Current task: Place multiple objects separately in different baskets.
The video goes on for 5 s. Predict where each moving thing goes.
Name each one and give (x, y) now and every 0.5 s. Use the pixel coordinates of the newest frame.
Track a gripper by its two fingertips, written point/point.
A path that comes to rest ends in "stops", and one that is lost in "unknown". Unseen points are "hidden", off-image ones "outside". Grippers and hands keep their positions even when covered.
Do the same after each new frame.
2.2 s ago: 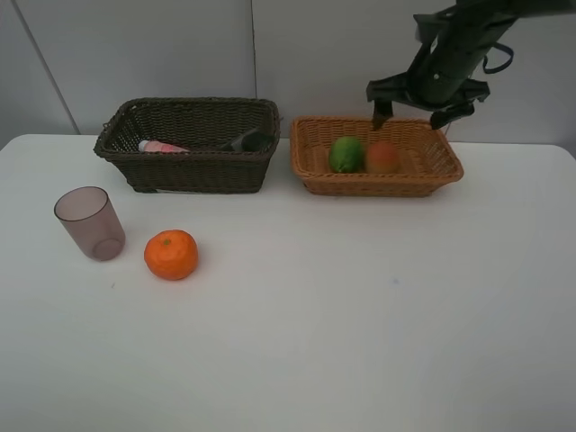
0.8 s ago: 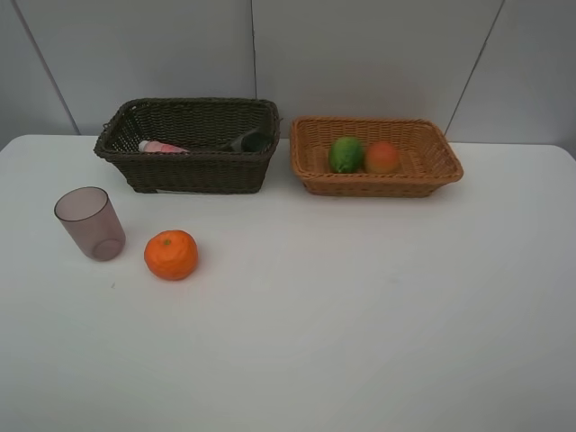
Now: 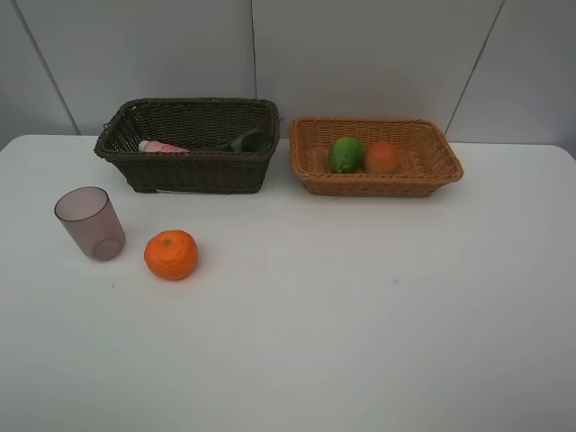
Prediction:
left gripper: outside outside outside outside outside outside outside (77, 212)/(126, 231) (83, 219)/(131, 239) (93, 231)/(135, 248) (108, 236)/(120, 240)

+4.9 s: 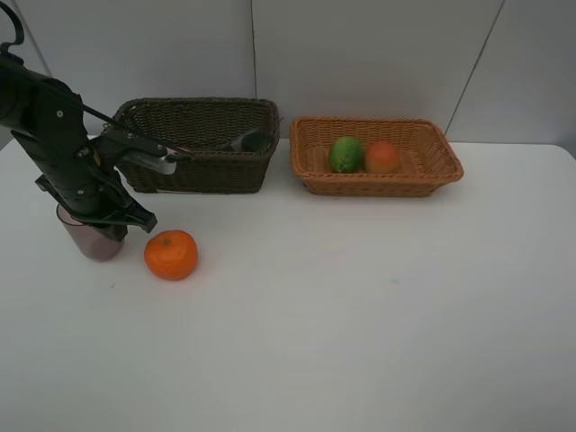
translucent purple cup: (92, 224) (92, 223) (96, 206) (124, 143) (145, 93) (180, 105) (195, 122) (198, 130) (201, 135) stops
left gripper: (108, 236)/(120, 240) (108, 234)/(120, 239) (114, 216)/(126, 220) (145, 143)/(158, 146) (166, 94)/(178, 97) (196, 111)/(207, 113) (205, 126)/(216, 128) (203, 132)/(220, 134) (190, 142)/(232, 139) (173, 130)/(222, 131) (158, 131)/(213, 136)

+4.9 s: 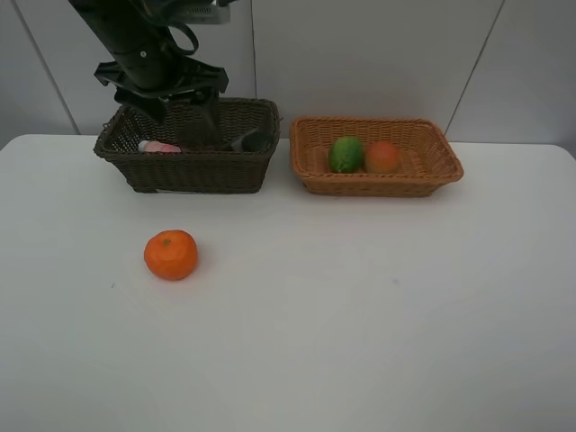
orange tangerine: (171, 255) (171, 255) (171, 255) (171, 255) (171, 255) (171, 255) (171, 255) (171, 255) (171, 255) (171, 255) (178, 213)
left gripper: (159, 121)/(214, 125) (153, 163)/(209, 169) (146, 205)/(203, 213) (140, 247)/(197, 257) (133, 249)/(191, 260) (135, 247)/(193, 258) (139, 254)/(196, 264) (142, 261)/(197, 272) (143, 261)/(197, 272) (144, 262)/(196, 273) (151, 221)/(206, 230)

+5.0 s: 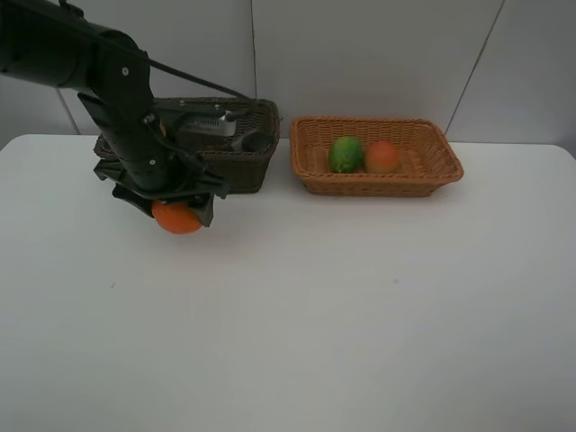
orange tangerine: (178, 210) (265, 143) (328, 116) (330, 134) (329, 143) (326, 144) (317, 152) stops
left gripper: (152, 217)/(207, 226) (240, 147)/(293, 159) (306, 119)/(355, 127) (310, 138)/(354, 146) (311, 146)/(352, 155) (308, 146)/(350, 155) (299, 144)/(354, 155) (292, 118)/(346, 132) (166, 78)/(227, 88) outside outside

